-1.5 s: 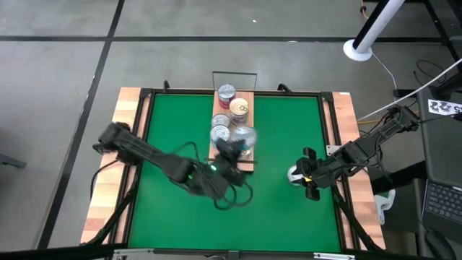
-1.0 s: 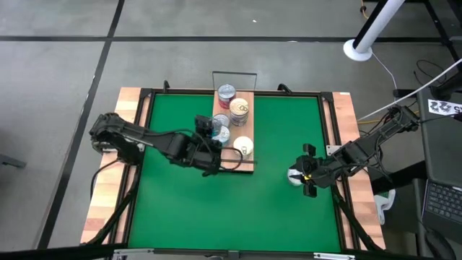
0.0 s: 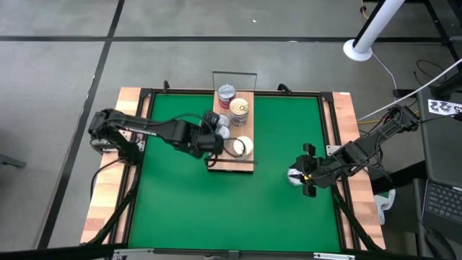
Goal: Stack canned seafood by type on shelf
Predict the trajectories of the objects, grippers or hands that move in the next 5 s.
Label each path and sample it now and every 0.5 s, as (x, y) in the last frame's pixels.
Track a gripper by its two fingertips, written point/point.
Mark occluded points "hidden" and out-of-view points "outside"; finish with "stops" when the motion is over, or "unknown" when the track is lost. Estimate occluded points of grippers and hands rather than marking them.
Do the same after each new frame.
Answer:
robot's left gripper: (214, 126)/(211, 132) (209, 112)/(206, 118) (217, 114)/(215, 121) (223, 126)/(220, 133) (221, 130)/(219, 136) (221, 131)/(218, 137) (220, 131)/(216, 139) (222, 132)/(216, 141) (223, 132)/(218, 141) (219, 129)/(214, 138) (218, 129)/(214, 139)
robot's right gripper: (289, 176)/(290, 169) (287, 173)/(288, 165) (286, 171)/(287, 164) (285, 168)/(287, 161) (285, 168)/(286, 161) (285, 168)/(286, 161) stops

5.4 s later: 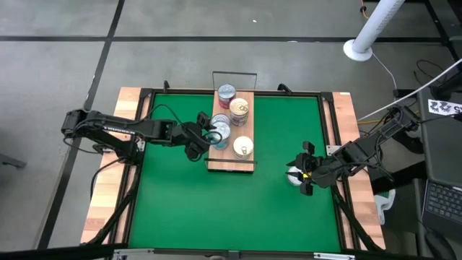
silver short can: (296, 176) (296, 176) (296, 176) (296, 176) (296, 175) (295, 176) (293, 180) (284, 190) (272, 199) (268, 201) (263, 197)
robot's left gripper: (217, 129)/(213, 139) (214, 127)/(213, 139) (214, 138)/(216, 152) (214, 143)/(215, 158) (214, 143)/(215, 157) (214, 143)/(215, 157) (218, 147)/(218, 162) (226, 165)/(225, 180) (244, 192)/(241, 206) (263, 208)/(258, 218) (266, 203)/(261, 212)
robot's right gripper: (286, 173)/(287, 166) (288, 180)/(288, 172) (289, 194)/(289, 188) (295, 189)/(296, 182) (295, 188)/(296, 182) (295, 184)/(296, 184) (296, 186)/(296, 186) (283, 199)/(283, 199) (272, 207)/(272, 207) (269, 208)/(269, 208) (264, 203)/(264, 203)

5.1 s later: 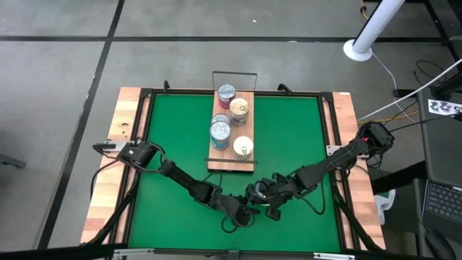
silver short can: (262, 196) (261, 201) (261, 202) (257, 200) (250, 188) (220, 140) (191, 105) (197, 101) (208, 104) (213, 110) (218, 117)
robot's left gripper: (266, 203)/(261, 211) (262, 200)/(257, 208) (262, 201)/(257, 207) (259, 207)/(256, 212) (252, 194)/(249, 200) (213, 135)/(215, 143) (184, 105)/(185, 112) (202, 101)/(202, 108) (207, 103)/(207, 110) (211, 110)/(211, 116) (216, 117)/(215, 123)
robot's right gripper: (264, 203)/(264, 203) (264, 207)/(264, 207) (263, 209)/(263, 209) (262, 212)/(263, 208) (273, 202)/(273, 196) (285, 172)/(286, 165) (284, 154)/(287, 147) (283, 142)/(286, 137) stops

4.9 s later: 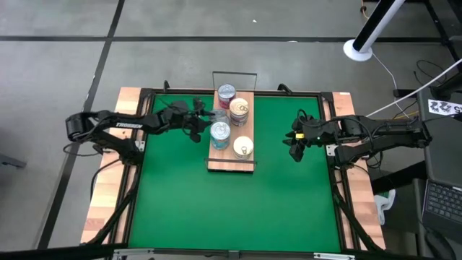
robot's left gripper: (215, 116)/(215, 122) (217, 117)/(216, 124) (217, 117)/(215, 125) (217, 117)/(216, 126) (217, 118)/(215, 127) (217, 118)/(215, 126) (218, 118)/(216, 126) (218, 118)/(216, 127) (214, 109)/(213, 118) (185, 97)/(189, 108) (185, 122)/(186, 132)
robot's right gripper: (283, 142)/(286, 136) (283, 141)/(286, 136) (283, 142)/(286, 136) (283, 142)/(286, 136) (283, 142)/(286, 136) (283, 143)/(286, 138) (283, 143)/(286, 138) (283, 143)/(286, 138) (283, 145)/(286, 139) (293, 139)/(294, 132) (291, 139)/(292, 132)

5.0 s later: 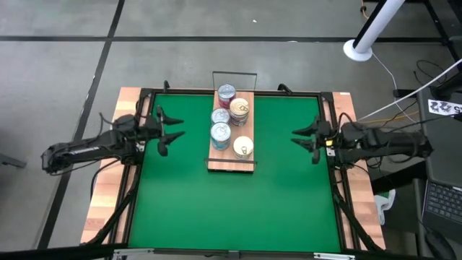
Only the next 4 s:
robot's right gripper: (291, 139)/(292, 132) (293, 144)/(293, 138) (293, 147)/(294, 141) (290, 151)/(290, 145) (289, 157)/(288, 151) stops

